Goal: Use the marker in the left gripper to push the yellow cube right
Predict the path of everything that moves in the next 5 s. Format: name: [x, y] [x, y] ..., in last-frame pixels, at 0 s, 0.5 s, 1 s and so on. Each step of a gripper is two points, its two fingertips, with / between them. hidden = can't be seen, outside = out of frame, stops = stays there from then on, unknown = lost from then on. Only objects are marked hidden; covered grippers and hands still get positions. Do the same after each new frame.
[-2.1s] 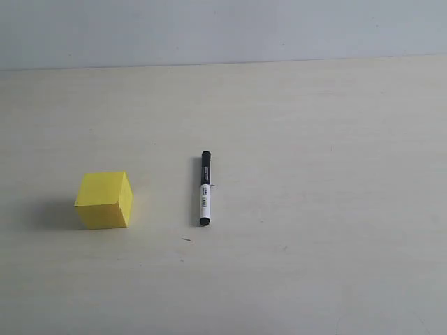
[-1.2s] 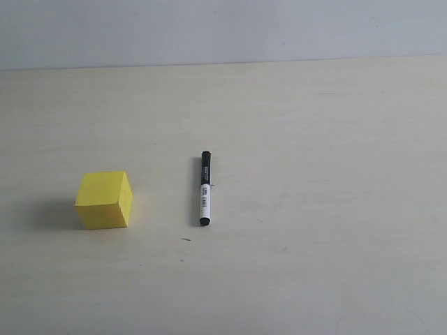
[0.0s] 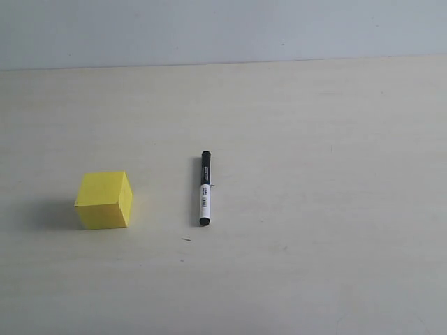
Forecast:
black and white marker: [205, 188] [205, 188] [205, 188] [205, 188] [205, 188] [205, 188] [205, 188] [205, 188] [205, 188] [205, 188] [177, 125]
robot's left gripper: outside outside [26, 75]/[27, 75] [134, 143]/[135, 143] [196, 171]/[204, 173] [194, 189]/[229, 194] [191, 192]/[221, 194] [194, 189]/[223, 191] [193, 191]/[223, 193] [193, 200]/[218, 202] [192, 166]/[204, 170]

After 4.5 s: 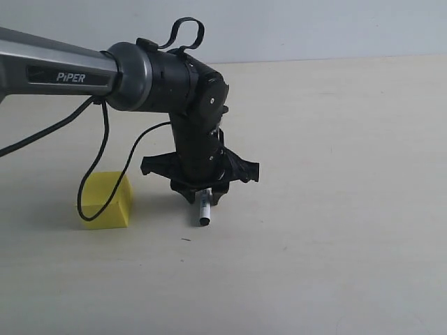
black and white marker: [205, 188] [177, 125] [119, 101] [30, 141] [4, 186] [5, 205] [3, 202] [0, 200] [23, 201] [75, 201] [114, 207]
yellow cube: [105, 200] [105, 200] [105, 200] [105, 200] [105, 200] [105, 200] [105, 200] [105, 200] [125, 199] [162, 199] [180, 200]
robot's left gripper: [193, 200]/[218, 202] [192, 166]/[204, 170] [81, 94]/[95, 103] outside/[10, 162] outside outside outside outside [20, 193]/[15, 206] [20, 198]/[15, 211] [100, 197]/[95, 210]

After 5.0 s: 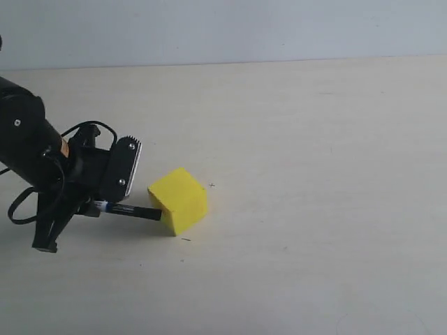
black and white marker: [113, 208] [121, 199] [128, 190] [68, 180] [59, 171] [88, 170] [109, 174] [169, 176] [169, 182] [189, 195] [168, 190]
yellow cube: [179, 200] [193, 192] [207, 183] [208, 182] [208, 182] [208, 182] [228, 184] [264, 186] [271, 187] [279, 189] [285, 189]
robot's left gripper: [99, 199]/[93, 213] [73, 211]/[69, 225] [116, 187]/[115, 200] [57, 180]/[54, 193] [39, 165]/[38, 178] [91, 168]/[89, 180] [96, 176]/[94, 189] [164, 174]/[163, 186] [153, 176]/[152, 188] [164, 194]/[162, 207] [183, 191]/[182, 204]

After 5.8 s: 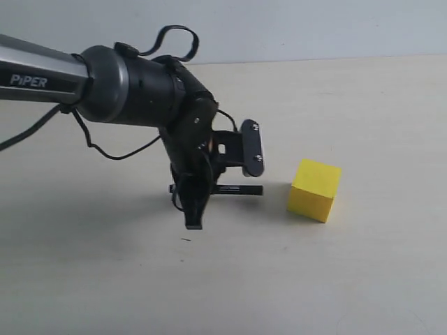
black and white marker: [217, 189] [216, 197] [246, 202] [268, 192] [251, 152] [224, 133] [212, 146] [211, 153] [211, 156] [209, 169] [208, 178]
yellow cube: [314, 190] [324, 191] [337, 192] [343, 192] stops
robot's left gripper: [205, 187]/[204, 199] [209, 204]/[208, 217] [249, 198]/[248, 211] [238, 192]/[238, 204] [232, 179]/[234, 192] [209, 140]/[222, 145] [203, 156]/[217, 159] [203, 163]/[217, 163] [205, 167]/[219, 166] [203, 180]/[217, 180] [205, 190]/[218, 191]

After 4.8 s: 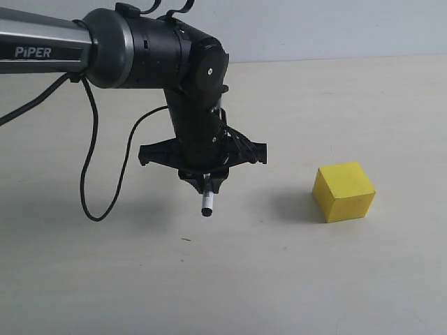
robot's left gripper: [203, 189]/[216, 189] [212, 184]/[226, 184] [207, 190]/[220, 189] [206, 196]/[219, 195] [203, 197]/[216, 196] [193, 199]/[224, 196] [182, 169]/[214, 169] [210, 106]/[219, 108] [56, 124]/[57, 125] outside outside

